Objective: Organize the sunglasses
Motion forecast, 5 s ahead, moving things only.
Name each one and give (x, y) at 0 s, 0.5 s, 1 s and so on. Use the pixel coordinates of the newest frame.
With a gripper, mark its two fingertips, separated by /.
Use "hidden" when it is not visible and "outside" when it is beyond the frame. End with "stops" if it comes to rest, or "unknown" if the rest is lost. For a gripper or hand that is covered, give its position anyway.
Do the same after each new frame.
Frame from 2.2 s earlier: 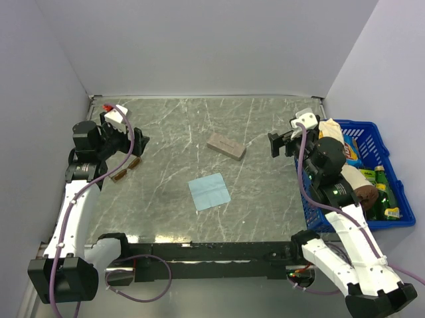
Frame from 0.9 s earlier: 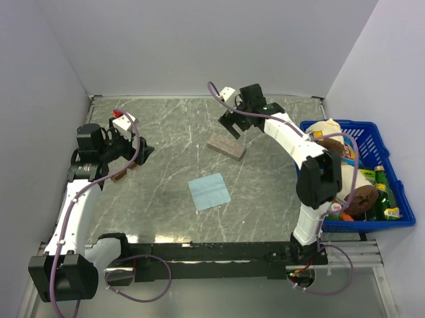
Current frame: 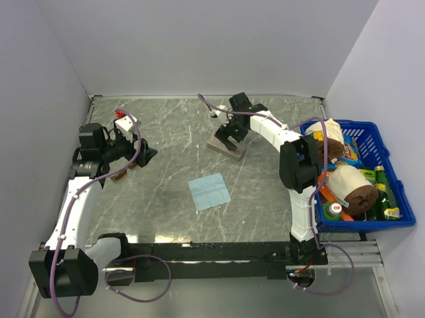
grey glasses case with green lining: (226, 146) (226, 146) (225, 146) (224, 148) (223, 153) (222, 157) (220, 164) (218, 173) (218, 173) (219, 172) (220, 170)
robot's left gripper: (140, 137)/(157, 151) (142, 139)/(158, 152) (145, 140)/(160, 154) (145, 141)/(160, 156) (146, 143)/(161, 158) (153, 139)/(166, 155) (174, 137)/(181, 158) (194, 145)/(194, 167) (207, 157)/(204, 178) (211, 158)/(209, 178) (213, 162)/(210, 176)
robot's right gripper: (229, 149)/(239, 134) (231, 154)/(240, 140) (231, 160)/(240, 146) (231, 160)/(237, 149) (233, 164)/(238, 153) (234, 167)/(238, 154) (234, 179)/(234, 164) (235, 185)/(234, 169) stops

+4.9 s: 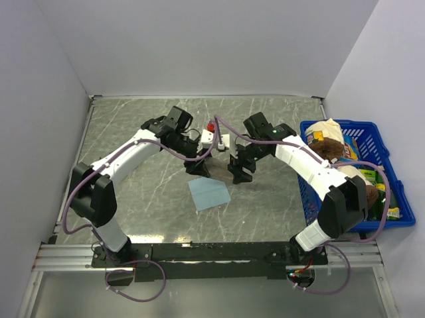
grey glasses case with green lining: (220, 170) (219, 165) (220, 153) (222, 148) (222, 146) (221, 139) (222, 133) (224, 127) (224, 130) (224, 135) (225, 137)
robot's left gripper: (212, 162)/(210, 176) (211, 162)/(210, 176) (206, 143)/(209, 158) (210, 148)/(210, 159) (210, 146)/(210, 157) (208, 139)/(209, 149) (208, 133)/(210, 142) (210, 130)/(212, 138) (211, 133)/(212, 141) (212, 138)/(213, 146) (212, 139)/(213, 147)
robot's right gripper: (233, 183)/(233, 167) (240, 174)/(242, 152) (243, 159)/(250, 137) (241, 160)/(243, 139) (239, 153)/(242, 134) (239, 146)/(239, 131) (236, 142)/(232, 136) (235, 146)/(231, 131) (229, 144)/(229, 129) stops

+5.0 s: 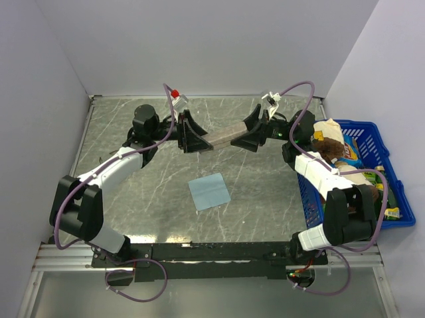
grey glasses case with green lining: (224, 136) (234, 150) (236, 151) (237, 150) (237, 149) (238, 148) (240, 151) (239, 155) (240, 158) (237, 157) (236, 152)
robot's left gripper: (212, 139)/(213, 147) (213, 132)/(215, 145) (222, 132)/(225, 148) (228, 141)/(228, 156) (233, 148)/(232, 161) (235, 150)/(233, 160) (234, 156)/(232, 163) (232, 156)/(229, 163) (230, 157)/(228, 164) (226, 151)/(223, 156) (226, 148)/(222, 154)
robot's right gripper: (231, 141)/(231, 129) (231, 145)/(232, 134) (233, 149)/(234, 137) (234, 145)/(235, 133) (234, 143)/(235, 132) (235, 142)/(237, 131) (240, 148)/(239, 137) (243, 154)/(242, 141) (246, 160)/(243, 146) stops

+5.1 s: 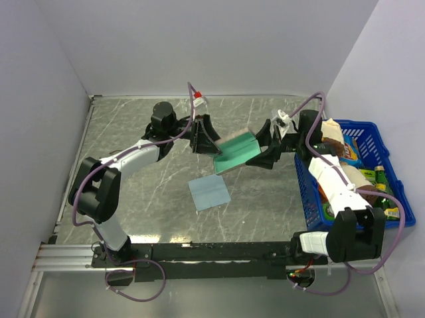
grey glasses case with green lining: (236, 151) (237, 147) (238, 145) (238, 144) (224, 140) (210, 134) (213, 144) (214, 149) stops
robot's left gripper: (226, 147)/(222, 154) (227, 124)/(226, 136) (230, 145)/(231, 153) (230, 143)/(231, 146) (214, 135)/(215, 138) (199, 128)/(200, 131) (208, 136)/(208, 140) (208, 141)/(209, 144) (207, 134)/(208, 149) (193, 119)/(199, 139) (177, 161)/(187, 179)
robot's right gripper: (246, 161)/(244, 145) (247, 155)/(247, 142) (247, 155)/(247, 143) (247, 154)/(248, 142) (252, 142)/(263, 126) (262, 142)/(279, 125) (260, 151)/(276, 134) (260, 152)/(275, 136) (259, 153)/(274, 136) (252, 160)/(265, 142) (237, 166)/(246, 151)

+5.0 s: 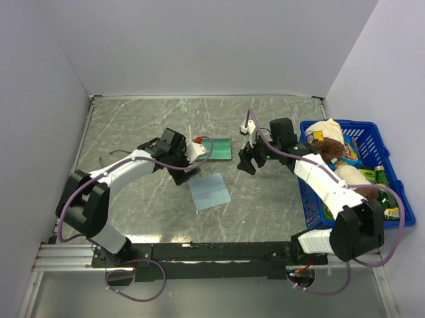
robot's left gripper: (178, 162)/(187, 180) (188, 162)/(196, 181) (186, 165)/(193, 185) (186, 160)/(193, 178) (183, 154)/(192, 172) (188, 172)/(194, 183) (191, 175)/(194, 181) (191, 177)/(193, 180) stops
robot's right gripper: (237, 167)/(246, 152) (240, 165)/(248, 151) (241, 165)/(249, 151) (242, 165)/(249, 151) (236, 161)/(242, 151) (226, 161)/(231, 158) (225, 160)/(230, 157) (225, 162)/(229, 159) (222, 170)/(226, 168) (219, 172)/(225, 170) (220, 175)/(225, 174)

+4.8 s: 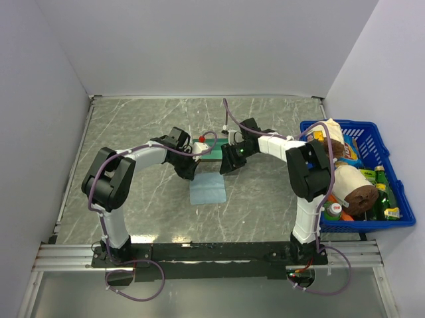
robot's left gripper: (193, 179)/(194, 179) (194, 180)/(194, 180) (194, 180)/(194, 180) (194, 180)/(194, 180) (194, 180)/(194, 180) (194, 180)/(194, 180) (195, 178)/(195, 178) (195, 181)/(195, 181) (193, 187)/(193, 187) (193, 190)/(193, 190) (193, 191)/(193, 192)
robot's right gripper: (220, 173)/(225, 172) (219, 174)/(224, 173) (217, 174)/(222, 172) (218, 172)/(220, 172) (217, 173)/(220, 172) (218, 174)/(218, 174) (219, 172)/(219, 172) (218, 177)/(218, 177) (220, 185)/(220, 185) stops

